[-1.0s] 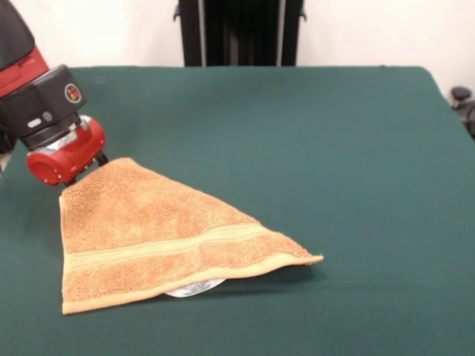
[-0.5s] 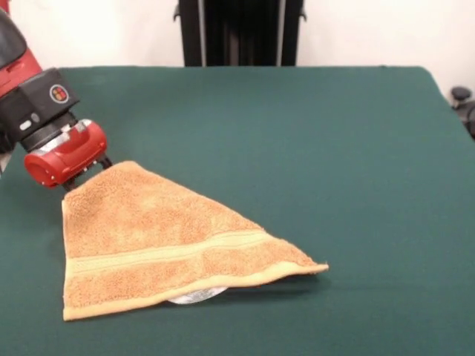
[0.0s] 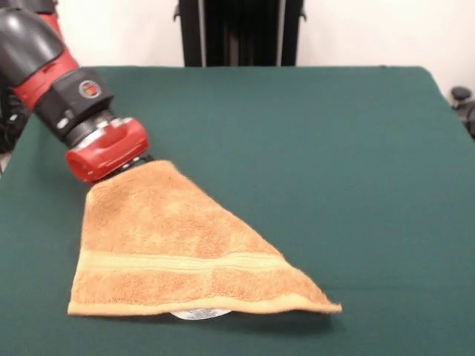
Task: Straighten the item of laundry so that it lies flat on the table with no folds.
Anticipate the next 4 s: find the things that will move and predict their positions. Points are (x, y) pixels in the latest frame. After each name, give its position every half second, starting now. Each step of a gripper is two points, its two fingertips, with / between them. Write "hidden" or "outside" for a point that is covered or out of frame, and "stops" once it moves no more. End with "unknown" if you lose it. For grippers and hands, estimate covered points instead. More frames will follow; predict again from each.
orange towel: (180, 252) (221, 222) (229, 217) (231, 225) (233, 230) stops
gripper: (147, 214)/(167, 198) (216, 160)/(234, 143) (266, 94)/(280, 79) (305, 51)/(315, 37) (325, 51)/(329, 41) (295, 98)/(288, 88) (290, 94)/(278, 85) (195, 64)/(185, 53) (171, 39)/(155, 27)

